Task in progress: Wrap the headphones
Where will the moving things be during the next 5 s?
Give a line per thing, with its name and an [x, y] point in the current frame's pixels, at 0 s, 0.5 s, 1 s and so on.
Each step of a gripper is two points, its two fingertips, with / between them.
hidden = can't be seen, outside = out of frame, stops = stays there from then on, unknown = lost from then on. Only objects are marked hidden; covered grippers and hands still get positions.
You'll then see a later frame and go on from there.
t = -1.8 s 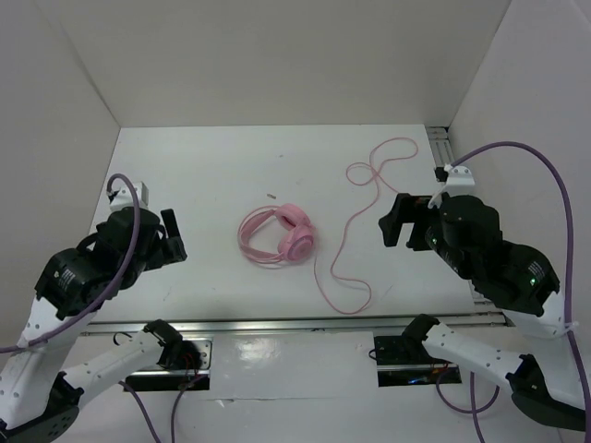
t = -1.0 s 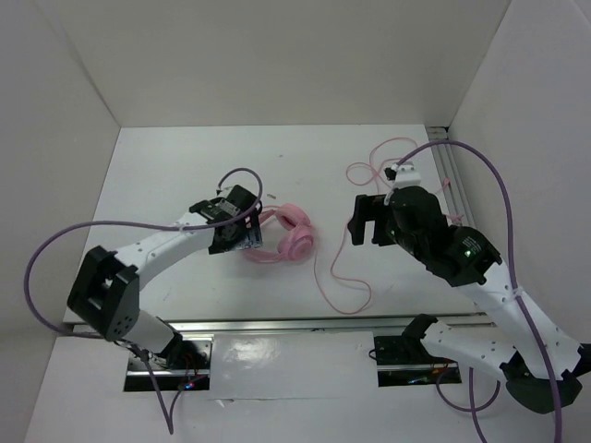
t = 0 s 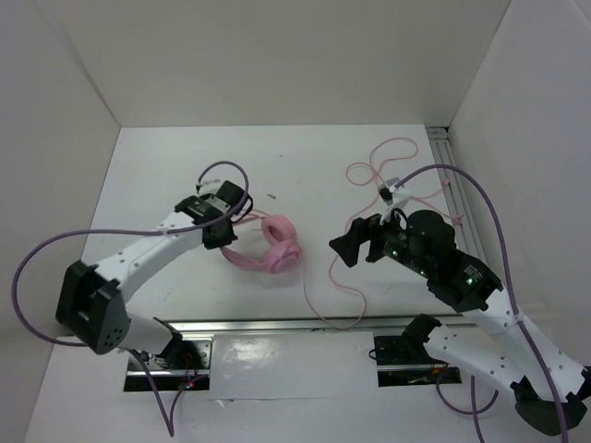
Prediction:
pink headphones: [264, 242] [225, 184] [215, 182] [209, 181] [201, 189] [219, 212] [253, 239] [253, 194] [237, 161] [217, 155] [210, 166]
pink headphone cable: [368, 220] [358, 202] [358, 200] [358, 199] [356, 200] [358, 204] [361, 212] [362, 211] [363, 198] [360, 193] [358, 195]
robot's left gripper: [219, 241]/[220, 241] [166, 186]/[167, 186] [154, 188]/[154, 188] [150, 188]/[151, 188] [135, 193]/[136, 192] [153, 207]/[153, 207] [205, 222]/[205, 222] [207, 206]/[208, 206] [172, 155]/[173, 155] [149, 154]/[150, 154] [151, 170]/[152, 170]
robot's right gripper: [331, 241]/[358, 228] [293, 247]/[310, 227] [258, 271]/[267, 250] [252, 265]/[255, 259] [262, 262]/[262, 262] [258, 280]/[258, 280] [259, 273]/[263, 266] [292, 276]/[310, 250] [279, 231]/[299, 212] [274, 222]/[274, 222] [268, 242]/[268, 242]

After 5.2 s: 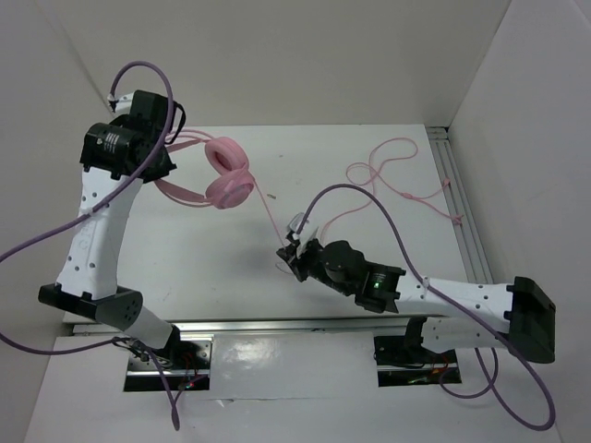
pink headphones: [211, 171] [203, 160] [192, 158] [222, 190] [261, 230] [265, 250] [277, 269] [276, 247] [277, 190] [278, 133] [257, 139]
pink headphone cable: [357, 197] [355, 196] [350, 196] [356, 198] [365, 200] [368, 195] [372, 193] [366, 194] [351, 191] [336, 187] [325, 199]
robot's left gripper: [151, 172]/[152, 172] [142, 165]/[142, 165] [131, 167]/[131, 167] [165, 185]/[165, 185] [214, 218]/[215, 218] [222, 228]/[222, 229] [245, 235]/[246, 235] [242, 218]/[243, 218] [231, 192]/[231, 192] [218, 132]/[218, 132] [188, 122]/[188, 121]
robot's right gripper: [277, 252]/[278, 251] [257, 252]/[258, 251] [261, 263]/[261, 262] [240, 280]/[241, 279] [263, 256]/[263, 255] [291, 223]/[291, 223] [309, 205]/[310, 204] [290, 217]/[296, 210] [268, 218]/[273, 212] [261, 240]/[261, 240] [254, 292]/[254, 292]

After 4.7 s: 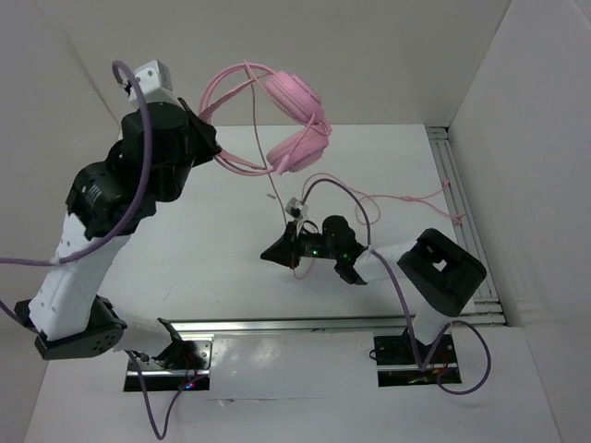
pink headphones: [270, 120] [250, 151] [251, 200] [264, 224] [275, 193] [277, 154] [251, 107] [247, 157] [253, 219] [270, 238] [272, 230]
pink headphone cable: [330, 189] [322, 204] [325, 209] [329, 205] [325, 199] [322, 191] [306, 186] [309, 206] [320, 225] [322, 227] [317, 226]
robot's left gripper: [210, 128]/[211, 127] [185, 140]/[185, 140] [207, 217]/[208, 217] [216, 205]/[216, 205] [225, 167]/[226, 167] [232, 161]/[232, 161] [196, 121]/[197, 120] [185, 167]/[186, 166] [209, 214]/[209, 214] [227, 219]/[227, 219] [231, 197]/[231, 198]
robot's right gripper: [260, 255]/[260, 255] [250, 294]/[250, 294] [280, 199]/[280, 199] [301, 172]/[301, 172] [258, 209]/[258, 209] [255, 223]/[256, 221] [250, 272]/[250, 272] [229, 299]/[229, 299] [280, 207]/[280, 207] [316, 168]/[316, 168] [279, 209]/[280, 208]

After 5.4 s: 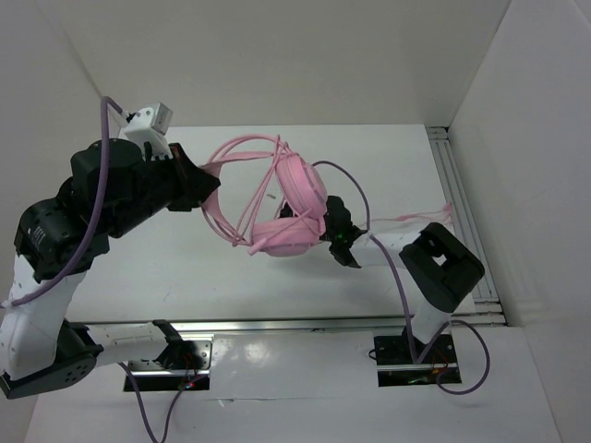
pink headphones: [270, 197] [261, 153] [254, 160] [250, 190] [266, 233] [271, 222] [281, 208] [271, 185] [243, 174] [256, 177] [272, 219]
pink headphone cable: [310, 208] [287, 194] [277, 204] [273, 224] [291, 232] [291, 226] [287, 211] [276, 199] [258, 203] [254, 207] [274, 231]
robot's left gripper: [217, 179]/[218, 179] [204, 160]/[204, 160] [192, 152]/[192, 152] [201, 198]/[202, 198] [221, 219]/[221, 219] [230, 193]/[230, 193] [232, 180]/[233, 180] [216, 169]/[217, 169] [182, 172]/[182, 172] [199, 179]/[199, 179] [226, 214]/[226, 214]
robot's right gripper: [257, 237]/[258, 235] [264, 263]/[264, 263] [254, 302]/[254, 302] [255, 266]/[255, 266] [310, 188]/[310, 188] [289, 187]/[291, 183] [271, 207]/[275, 202] [262, 229]/[264, 227] [262, 265]/[263, 264] [248, 291]/[249, 287] [275, 233]/[276, 230]

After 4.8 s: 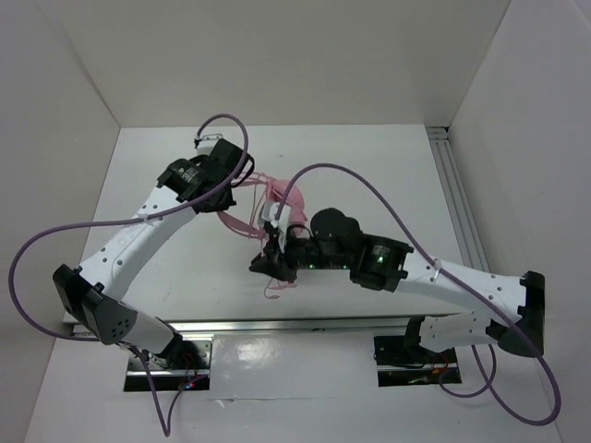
pink headphones: [265, 209] [285, 239] [293, 237] [296, 235] [295, 228] [294, 225] [295, 228] [298, 233] [300, 233] [284, 260] [276, 243]
pink headphone cable: [263, 225] [293, 241] [299, 239] [302, 236] [301, 227] [300, 222] [302, 222] [302, 226] [304, 227] [290, 255] [281, 236]
robot's left gripper: [215, 202]/[216, 202] [241, 226]/[241, 226] [246, 226]/[246, 226] [247, 224]/[247, 224] [243, 223]/[243, 223] [245, 219]/[245, 219] [245, 221]/[246, 221] [251, 222]/[252, 222] [254, 221]/[254, 221] [244, 242]/[244, 242] [236, 226]/[237, 226]
robot's right gripper: [249, 267]/[250, 263] [293, 220]/[295, 217] [303, 209]/[307, 203] [303, 206]/[307, 200] [304, 205]/[307, 200] [298, 198]/[301, 192] [302, 197]/[310, 184] [295, 200]/[306, 184] [297, 198]/[308, 183] [295, 171]/[307, 156] [330, 174]/[345, 162]

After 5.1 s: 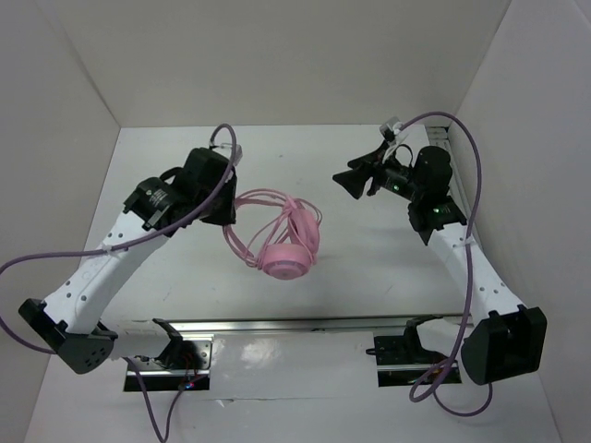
pink headphones: [275, 234] [275, 225] [282, 224] [289, 224] [287, 225] [276, 214] [265, 220] [262, 232] [266, 231] [271, 212] [272, 216]
pink headphone cable: [280, 227] [279, 215] [282, 213] [284, 211] [282, 211] [272, 204] [261, 212] [258, 224] [261, 222] [262, 206] [262, 209]
robot's left gripper: [233, 215]/[234, 215] [237, 208]/[237, 208] [245, 205]/[246, 205] [256, 211]/[257, 211] [251, 210]/[252, 210] [235, 198]/[235, 198] [226, 221]/[227, 221] [222, 235]/[223, 235] [226, 238]/[227, 238] [235, 224]/[235, 224] [225, 232]/[243, 224]
robot's right gripper: [333, 176]/[347, 163] [309, 203]/[323, 187] [301, 197]/[305, 192] [283, 205]/[291, 195] [282, 223]/[298, 207] [299, 219]/[323, 210] [335, 223]/[363, 226] [341, 227]/[369, 231] [336, 223]/[366, 226] [323, 234]/[351, 234] [320, 237]/[348, 235]

